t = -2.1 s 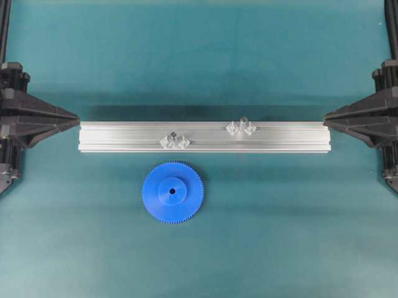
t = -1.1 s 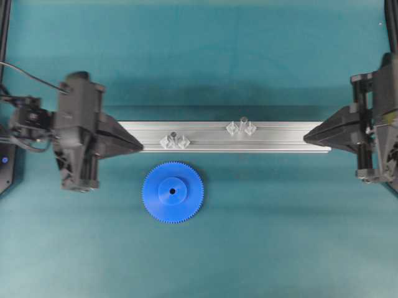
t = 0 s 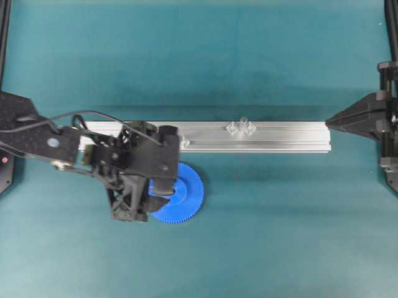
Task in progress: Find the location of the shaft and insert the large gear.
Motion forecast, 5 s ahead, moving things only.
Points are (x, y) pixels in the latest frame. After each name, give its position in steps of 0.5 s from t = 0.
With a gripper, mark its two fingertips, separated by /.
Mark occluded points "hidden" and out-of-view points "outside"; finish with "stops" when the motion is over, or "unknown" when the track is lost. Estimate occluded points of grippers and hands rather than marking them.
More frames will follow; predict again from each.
large blue gear: (173, 192) (173, 192) (173, 192) (173, 192) (173, 192) (173, 192) (176, 192) (184, 190) (205, 163) (236, 130) (244, 121)
left gripper: (173, 180)/(170, 201) (175, 176)/(169, 209) (175, 178)/(169, 207) (176, 179)/(170, 207) (176, 179)/(170, 206) (176, 179)/(170, 206) (178, 179)/(173, 206) (187, 177)/(181, 205) (208, 149)/(202, 177) (239, 114)/(232, 143) (246, 106)/(240, 134)
right gripper: (325, 122)/(325, 125) (326, 120)/(326, 124) (327, 120)/(327, 124) (328, 120)/(328, 124) (329, 120)/(329, 123) (329, 120)/(329, 123) (332, 120)/(332, 123) (335, 119)/(335, 122) (338, 119)/(338, 122) stops

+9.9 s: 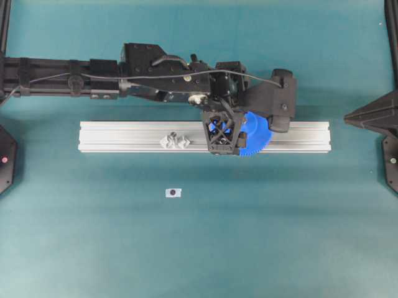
left gripper: (246, 110)/(240, 138) (246, 109)/(241, 138) (246, 109)/(241, 138) (246, 109)/(241, 138) (246, 108)/(241, 138) (246, 100)/(241, 132) (234, 95)/(231, 129) (222, 94)/(224, 133) (210, 95)/(213, 134) (199, 99)/(202, 137) (192, 102)/(196, 139)

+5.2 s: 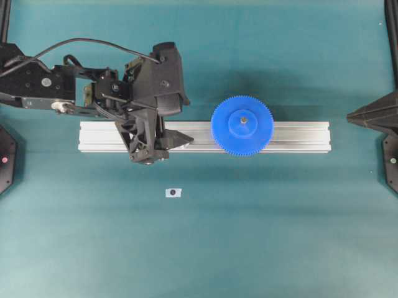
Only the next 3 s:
left gripper: (190, 102)/(194, 140) (191, 102)/(195, 139) (192, 102)/(195, 139) (191, 103)/(194, 139) (189, 103)/(193, 139) (183, 101)/(188, 138) (179, 102)/(183, 138)

